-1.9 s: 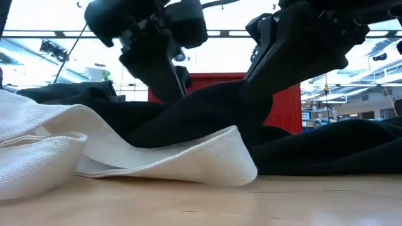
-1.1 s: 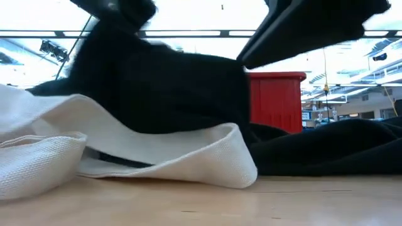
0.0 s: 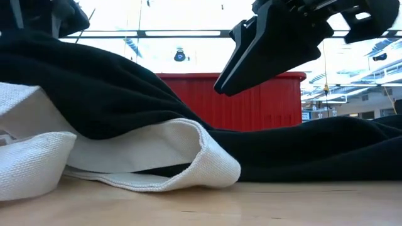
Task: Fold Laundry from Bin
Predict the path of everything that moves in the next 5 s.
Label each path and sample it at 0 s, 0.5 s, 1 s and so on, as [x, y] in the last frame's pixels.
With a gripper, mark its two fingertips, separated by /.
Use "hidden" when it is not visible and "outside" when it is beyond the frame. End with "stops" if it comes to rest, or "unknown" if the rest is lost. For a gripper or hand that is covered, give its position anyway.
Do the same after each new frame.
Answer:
black garment: [176, 118] [176, 118] [179, 126] [179, 125] [178, 124] [180, 113] [182, 110] [185, 131] [176, 112] [176, 116] [176, 116]
cream canvas cloth with straps: [104, 149] [104, 149] [104, 151] [104, 151] [104, 151] [102, 129] [95, 122] [104, 144] [138, 171] [138, 159] [138, 159]
robot's left gripper: [49, 59]/[14, 40] [52, 83]/[15, 69] outside [16, 79]/outside [28, 109]/outside [38, 29]/[35, 27] outside [4, 20]/outside [54, 14]/outside [96, 36]/[68, 13] [79, 106]/[8, 89]
robot's right gripper: [229, 94]/[220, 92] [234, 88]/[225, 89] [240, 85]/[230, 87] [236, 82]/[227, 84] [230, 78]/[222, 80] [236, 78]/[226, 80] [257, 95]/[249, 94] outside outside outside [348, 60]/[344, 64]

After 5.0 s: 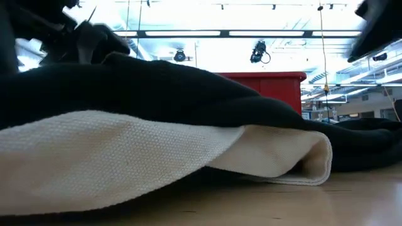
black garment: [176, 116] [173, 114] [164, 104] hidden hidden hidden hidden hidden hidden hidden hidden
cream canvas cloth with straps: [138, 159] [138, 158] [138, 155] [170, 133] [201, 113] stops
robot's left gripper: [79, 106]/[8, 89] [109, 118]/[61, 89] [117, 115]/[105, 108] outside outside outside outside outside outside outside [42, 43]/[25, 43]
robot's right gripper: [348, 60]/[344, 64] [322, 37]/[319, 42] [316, 40]/[314, 45] [335, 72]/[330, 76] [358, 107]/[353, 108] [348, 125]/[345, 125] [287, 75]/[289, 77] [285, 73]/[286, 75] [290, 76]/[291, 79] [285, 68]/[286, 72] [284, 67]/[285, 71]

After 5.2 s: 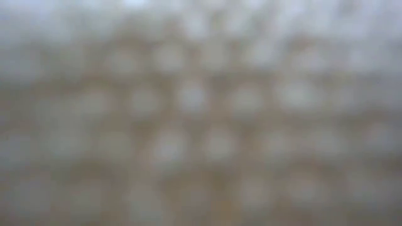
robot's left gripper: [36, 24]/outside outside outside outside outside outside outside [25, 52]/outside [41, 133]/outside [69, 126]/[18, 131] [74, 122]/[30, 124]
robot's right gripper: [284, 68]/[284, 71] [265, 77]/[266, 77] [251, 91]/[252, 90] [251, 92]/[252, 91] [254, 84]/[254, 84] [279, 121]/[279, 121] [292, 133]/[292, 133] [221, 80]/[224, 83] [135, 97]/[144, 98] [108, 85]/[135, 90] [126, 119]/[147, 112]

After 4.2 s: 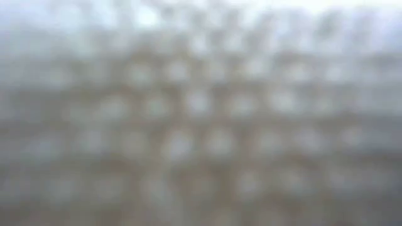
robot's left gripper: [57, 133]/outside [73, 122]/[27, 126] [74, 122]/[30, 124] [73, 121]/[27, 123] [76, 90]/[16, 86] [100, 99]/[62, 94] outside [10, 122]/outside [3, 125]/outside outside outside
robot's right gripper: [125, 109]/[142, 108] [113, 117]/[140, 113] [125, 130]/[143, 125] [152, 122]/[153, 122] [216, 58]/[217, 58] [238, 136]/[239, 135] [225, 101]/[231, 99] [186, 115]/[191, 116] [192, 162]/[194, 158] [201, 128]/[201, 119] [220, 135]/[219, 130]

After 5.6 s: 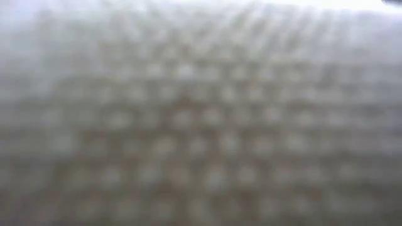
cream canvas cloth with straps: [201, 117] [201, 117] [201, 117] [201, 117] [200, 126] [199, 140] [199, 149] stops
robot's left gripper: outside [2, 94]/outside [40, 95]/outside [56, 69]/outside [105, 76]/[84, 65] [118, 89]/[103, 81] [90, 106]/[44, 91] [75, 108]/[20, 91] [75, 113]/[21, 100] [73, 117]/[20, 104] [72, 119]/[19, 107]
robot's right gripper: [230, 144]/[229, 144] [217, 96]/[217, 95] [163, 144]/[167, 142] [164, 143]/[163, 143] [198, 163]/[196, 161] [219, 164]/[208, 153] [196, 111]/[194, 104] [181, 137]/[180, 129] [186, 153]/[186, 146] [188, 147]/[188, 146] [187, 111]/[187, 111]

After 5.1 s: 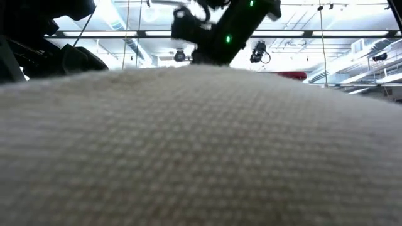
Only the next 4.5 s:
robot's left gripper: [72, 119]/[19, 107] [75, 117]/[24, 106] [84, 114]/[39, 103] [87, 115]/[43, 106] [87, 115]/[43, 106] [86, 117]/[42, 108] [87, 115]/[43, 106] [81, 116]/[34, 108] [72, 126]/[22, 122] [71, 128]/[20, 125]
robot's right gripper: [183, 102]/[183, 102] [181, 127]/[185, 125] [180, 136]/[186, 133] [180, 142]/[185, 140] [187, 147]/[188, 147] [186, 136]/[186, 135] [185, 95]/[185, 95] [168, 109]/[171, 110] [178, 149]/[186, 144] [178, 142]/[179, 142]

